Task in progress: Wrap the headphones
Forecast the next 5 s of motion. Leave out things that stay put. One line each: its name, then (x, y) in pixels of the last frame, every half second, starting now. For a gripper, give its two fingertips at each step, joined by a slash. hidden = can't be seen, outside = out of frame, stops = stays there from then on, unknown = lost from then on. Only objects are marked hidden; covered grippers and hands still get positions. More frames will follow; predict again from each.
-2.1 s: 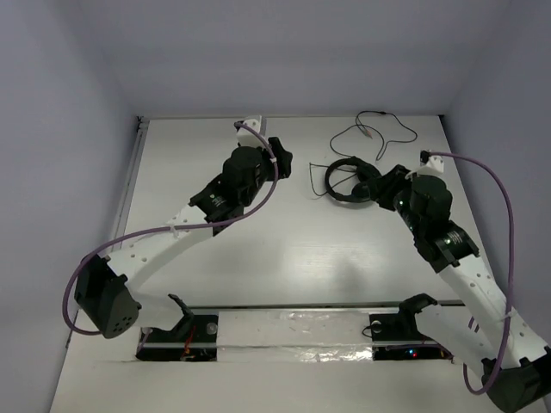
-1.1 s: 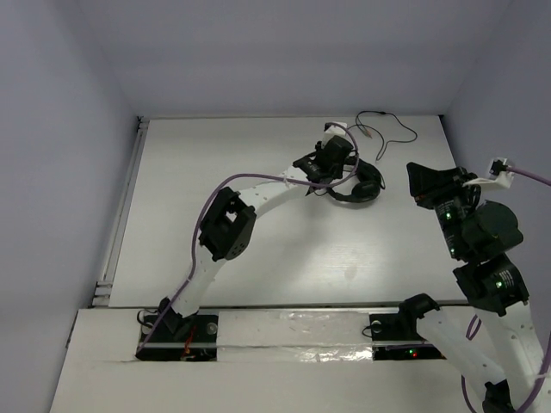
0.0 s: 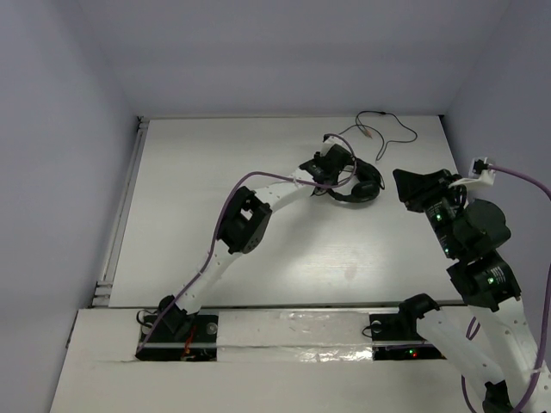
black wired headphones: (354, 180) (353, 179) (348, 180) (323, 119) (299, 119) (304, 113) (310, 112) (304, 91) (291, 89) (280, 101) (295, 152)
robot's left gripper: (320, 178)/(328, 179) (323, 177)/(327, 178) (320, 174)/(324, 175) (288, 105)/(293, 106) (260, 105)/(265, 107) (266, 97)/(271, 98) (275, 97)/(279, 98) (263, 76)/(268, 77) (249, 94)/(254, 93) (232, 97)/(236, 96) (258, 143)/(262, 143)
robot's right gripper: (395, 168)/(399, 170) (393, 169)/(397, 170) (394, 168)/(394, 168) (368, 160)/(372, 160) (324, 165)/(339, 157) (306, 171)/(319, 162) (298, 166)/(311, 158) (301, 176)/(302, 175) (287, 203)/(287, 203) (295, 230)/(295, 230) (309, 191)/(309, 191)

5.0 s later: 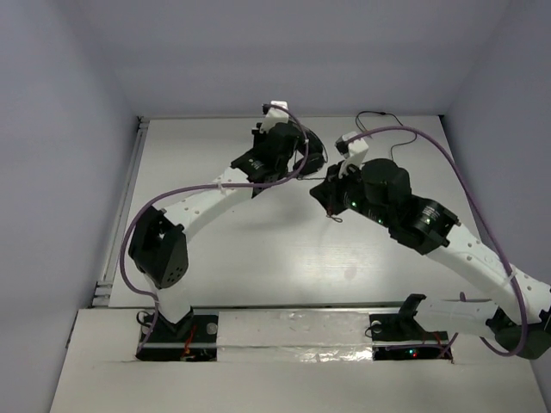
black wired headphones: (295, 151) (296, 180) (299, 206) (299, 202) (297, 197) (300, 167) (302, 133) (285, 91) (270, 75) (263, 98) (279, 139)
robot's left gripper: (258, 143)/(262, 143) (258, 170)/(262, 171) (265, 192)/(269, 193) (268, 186)/(272, 188) (270, 175)/(274, 177) (278, 142)/(281, 143) (271, 116)/(275, 117) (242, 83)/(246, 82) (228, 76)/(232, 74) (223, 108)/(227, 106) (245, 139)/(249, 139)
robot's right gripper: (309, 190)/(309, 190) (310, 169)/(310, 169) (313, 155)/(313, 155) (331, 161)/(333, 161) (315, 173)/(317, 172) (292, 178)/(296, 175) (284, 187)/(287, 185) (285, 201)/(286, 200) (274, 220)/(274, 220) (273, 237)/(273, 237) (289, 209)/(289, 209)

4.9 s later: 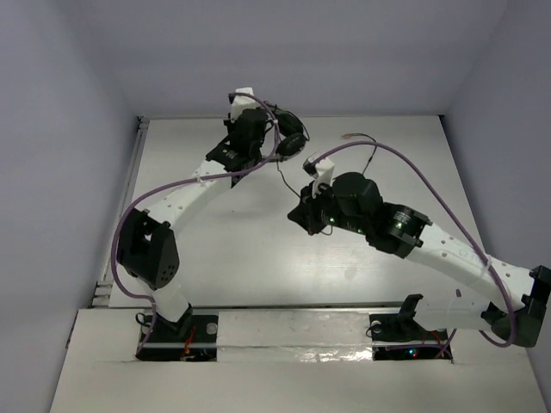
black wired headphones: (277, 133) (292, 174) (294, 192) (298, 200) (294, 193) (296, 178) (297, 150) (297, 127) (274, 94) (257, 87) (263, 122)
robot's left gripper: (239, 134)/(244, 133) (261, 166)/(265, 166) (261, 179)/(265, 180) (266, 184)/(270, 185) (264, 176)/(268, 177) (268, 159)/(272, 160) (270, 128)/(273, 130) (266, 107)/(270, 108) (244, 87)/(248, 87) (215, 94)/(220, 92) (223, 120)/(227, 119)
robot's right gripper: (287, 215)/(287, 215) (300, 180)/(300, 180) (310, 164)/(310, 164) (323, 154)/(323, 154) (325, 161)/(325, 161) (310, 168)/(312, 167) (293, 169)/(297, 167) (282, 178)/(285, 176) (273, 203)/(273, 203) (270, 237)/(270, 237) (272, 241)/(272, 241)

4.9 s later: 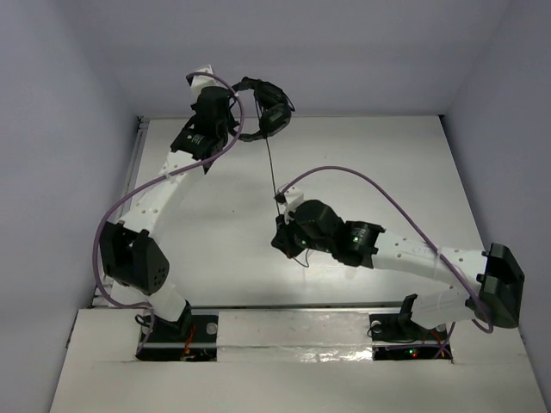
black wired headphones: (260, 109) (275, 169) (293, 199) (299, 214) (297, 214) (294, 202) (293, 172) (292, 151) (274, 122) (270, 129) (271, 135)
robot's left gripper: (220, 115)/(224, 113) (248, 167)/(252, 167) (256, 188)/(260, 188) (271, 202)/(275, 203) (270, 194)/(274, 195) (269, 174)/(272, 176) (273, 151)/(276, 152) (268, 130)/(271, 131) (240, 116)/(244, 115) (230, 137)/(234, 135) (237, 142)/(241, 140)
robot's right gripper: (271, 244)/(271, 244) (283, 210)/(283, 210) (304, 186)/(304, 186) (313, 175)/(313, 175) (327, 170)/(330, 169) (314, 172)/(316, 171) (299, 177)/(301, 176) (285, 184)/(286, 184) (279, 201)/(279, 201) (274, 222)/(274, 222) (256, 241)/(260, 238)

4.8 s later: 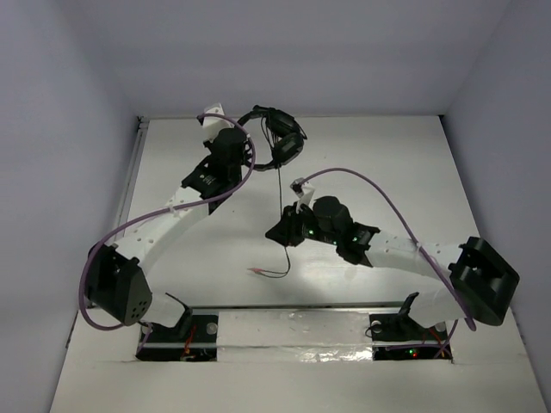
black wired headphones: (271, 139) (272, 130) (268, 122) (264, 124) (279, 162) (290, 197) (297, 215) (295, 208) (290, 207) (295, 217) (299, 232)
robot's left gripper: (232, 143)/(236, 142) (230, 135)/(234, 133) (229, 129)/(234, 128) (218, 124)/(222, 122) (239, 150)/(243, 149) (261, 187)/(265, 189) (267, 196)/(271, 198) (261, 193)/(265, 195) (257, 193)/(261, 195) (267, 197)/(271, 199) (271, 204)/(275, 207)
robot's right gripper: (264, 235)/(267, 234) (247, 240)/(251, 234) (241, 222)/(241, 222) (246, 230)/(246, 230) (280, 231)/(280, 231) (304, 227)/(304, 227) (314, 208)/(314, 208) (316, 198)/(316, 198) (320, 203)/(320, 203) (326, 177)/(330, 175) (316, 194)/(320, 190)

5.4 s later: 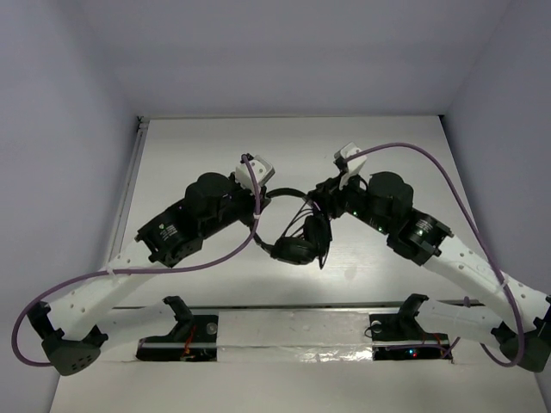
black wired headphones: (293, 229) (286, 223) (285, 208) (286, 205) (285, 204) (288, 197) (287, 193) (285, 187) (288, 179) (292, 166) (308, 178)
robot's left gripper: (267, 196)/(271, 199) (263, 191)/(267, 194) (264, 180)/(267, 183) (264, 178)/(267, 181) (263, 173)/(267, 176) (268, 168)/(272, 171) (267, 165)/(271, 167) (264, 162)/(267, 165) (264, 153)/(268, 155) (267, 153)/(271, 154) (283, 166)/(287, 167)
robot's right gripper: (310, 189)/(317, 184) (301, 187)/(317, 177) (305, 176)/(310, 173) (303, 171)/(305, 170) (301, 171)/(316, 167) (311, 169)/(329, 170) (312, 174)/(328, 173) (311, 176)/(325, 173) (347, 150)/(365, 147) (353, 159)/(370, 156) (351, 159)/(369, 156)

